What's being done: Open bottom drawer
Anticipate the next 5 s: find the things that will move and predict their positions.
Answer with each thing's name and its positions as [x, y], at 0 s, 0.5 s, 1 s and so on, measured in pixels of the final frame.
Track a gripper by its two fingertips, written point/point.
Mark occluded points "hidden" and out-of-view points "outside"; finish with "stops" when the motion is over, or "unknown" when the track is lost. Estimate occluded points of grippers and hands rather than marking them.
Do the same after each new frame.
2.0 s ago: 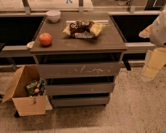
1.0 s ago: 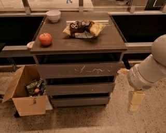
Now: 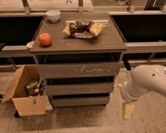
robot gripper with yellow fingers: [114, 85]/[126, 119] [111, 89]/[122, 120] [108, 93]/[117, 120] [105, 97]/[113, 122] [103, 102]/[109, 125] [101, 104]/[106, 125] [99, 101]/[104, 121] [98, 100]/[104, 120] [97, 98]/[103, 118] [96, 95]/[103, 114] [95, 94]/[101, 113]

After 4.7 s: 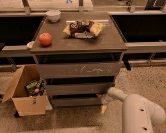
grey bottom drawer: [80, 101] [80, 101] [80, 101] [80, 101] [80, 101] [80, 102] [81, 103] stops
robot gripper with yellow fingers: [96, 94]/[102, 113] [95, 94]/[100, 113] [93, 94]/[98, 114] [92, 95]/[96, 114] [91, 95]/[93, 110] [91, 97]/[91, 107] [91, 100]/[91, 107] [91, 100]/[91, 108] [91, 97]/[93, 111] [90, 96]/[94, 115] [90, 99]/[94, 117]

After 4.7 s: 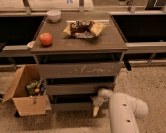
grey bottom drawer: [81, 103] [81, 104] [81, 105] [81, 108] [81, 109] [81, 108] [81, 108] [81, 109] [81, 109] [81, 110] [81, 111]
robot gripper with yellow fingers: [90, 97]/[94, 116] [90, 100]/[94, 117] [91, 104]/[93, 116] [92, 110]/[93, 118] [92, 112]/[93, 119] [92, 112]/[93, 119] [92, 112]/[93, 119] [92, 111]/[95, 124] [92, 107]/[97, 128] [93, 111]/[97, 129] [94, 115]/[97, 130]

